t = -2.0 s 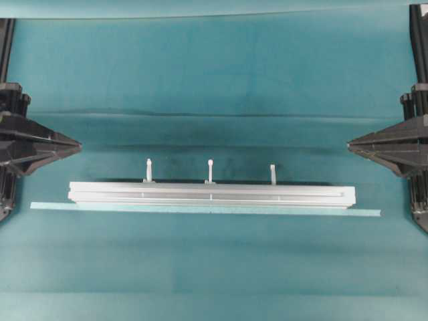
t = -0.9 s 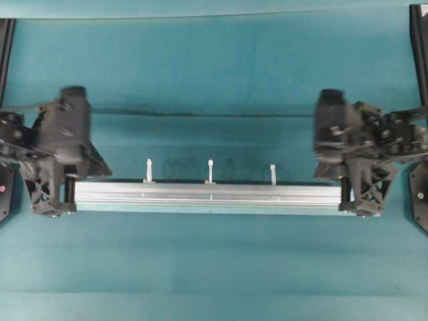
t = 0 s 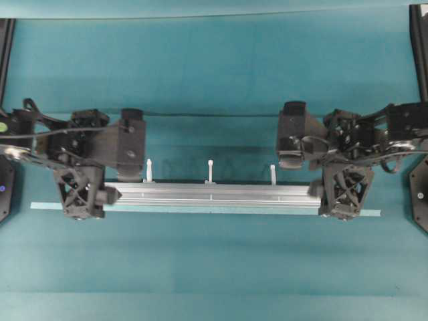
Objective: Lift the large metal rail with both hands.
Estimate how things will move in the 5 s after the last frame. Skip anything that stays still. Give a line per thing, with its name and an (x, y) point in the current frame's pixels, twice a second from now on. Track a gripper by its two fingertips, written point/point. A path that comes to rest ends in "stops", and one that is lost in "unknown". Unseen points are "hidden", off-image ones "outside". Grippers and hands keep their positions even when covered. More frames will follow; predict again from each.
large silver metal rail: (212, 195) (212, 195) (212, 195) (212, 195) (212, 195) (212, 195) (213, 196) (216, 184) (219, 172) (221, 159) (221, 145)
left gripper: (120, 195)/(122, 167) (131, 207)/(134, 167) (132, 210)/(135, 173) (137, 209)/(139, 176) (141, 209)/(143, 179) (143, 207)/(145, 183) (144, 204)/(145, 186) (139, 191)/(141, 171) (135, 179)/(137, 156) (132, 166)/(134, 141) (130, 154)/(133, 126)
right gripper: (308, 192)/(309, 165) (303, 206)/(304, 167) (300, 214)/(300, 175) (295, 213)/(295, 179) (290, 211)/(291, 182) (288, 209)/(289, 185) (288, 207)/(289, 189) (302, 197)/(303, 176) (316, 187)/(318, 164) (329, 177)/(331, 151) (339, 167)/(341, 138)

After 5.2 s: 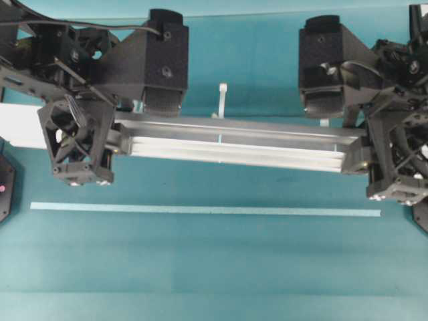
large silver metal rail: (221, 140) (224, 139) (225, 151) (223, 168) (220, 180) (214, 187) (212, 190) (212, 193) stops
left gripper: (130, 148)/(132, 119) (133, 148)/(135, 118) (141, 158)/(144, 131) (150, 176)/(151, 154) (153, 188)/(154, 169) (151, 194)/(152, 176) (150, 198)/(152, 180) (150, 201)/(152, 183) stops
right gripper: (342, 163)/(345, 132) (344, 163)/(347, 132) (336, 172)/(338, 144) (319, 183)/(320, 160) (305, 191)/(307, 171) (295, 197)/(295, 179) (291, 200)/(291, 182) (290, 203)/(290, 184) stops

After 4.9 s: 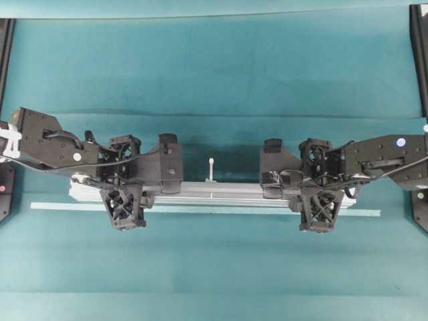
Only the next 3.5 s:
left gripper: (152, 202)/(153, 184) (153, 203)/(153, 182) (152, 204)/(152, 178) (149, 204)/(148, 174) (141, 205)/(139, 171) (133, 206)/(131, 169) (103, 195)/(105, 155) (73, 184)/(79, 141)
right gripper: (290, 205)/(290, 187) (290, 205)/(290, 186) (293, 207)/(293, 179) (297, 207)/(298, 166) (298, 199)/(300, 158) (299, 190)/(302, 151) (339, 171)/(340, 129) (379, 152)/(379, 107)

